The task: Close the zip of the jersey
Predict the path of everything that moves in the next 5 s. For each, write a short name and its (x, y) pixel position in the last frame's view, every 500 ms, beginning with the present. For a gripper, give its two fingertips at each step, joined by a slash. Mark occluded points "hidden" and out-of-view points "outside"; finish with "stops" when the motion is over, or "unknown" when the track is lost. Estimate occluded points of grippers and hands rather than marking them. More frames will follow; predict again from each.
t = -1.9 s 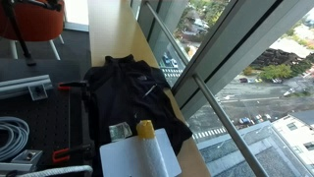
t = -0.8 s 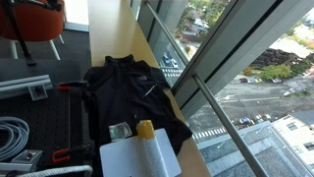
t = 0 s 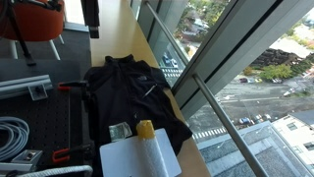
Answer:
gripper: (95, 37)/(92, 21) (116, 70)/(111, 53) (129, 95)/(122, 78) (138, 105)/(130, 90) (142, 114)/(133, 100) (140, 117)/(132, 104) (137, 120)/(129, 106) (137, 119)/(129, 105) (137, 117)/(129, 104) (134, 117)/(128, 107) (133, 114)/(132, 112)

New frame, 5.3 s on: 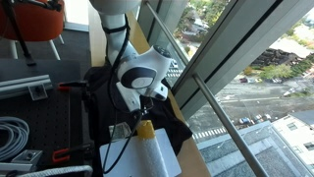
gripper: (134, 114)/(134, 114) (135, 112)/(135, 112) (133, 107)/(133, 107) (131, 99)/(131, 99) (128, 89)/(128, 89) (124, 81)/(124, 81) (122, 71)/(122, 71) (117, 62)/(117, 62) (116, 56)/(116, 56) stops

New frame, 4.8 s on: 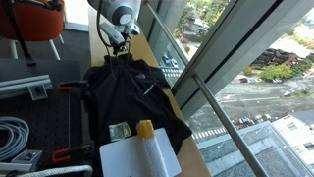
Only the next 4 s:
gripper: (115, 54)/(115, 54) (116, 55)/(115, 55) (118, 60)/(118, 60) (120, 65)/(118, 63) (125, 66)/(118, 58) (136, 68)/(125, 57) (142, 72)/(132, 58) (147, 69)/(137, 53) (147, 70)/(136, 54)

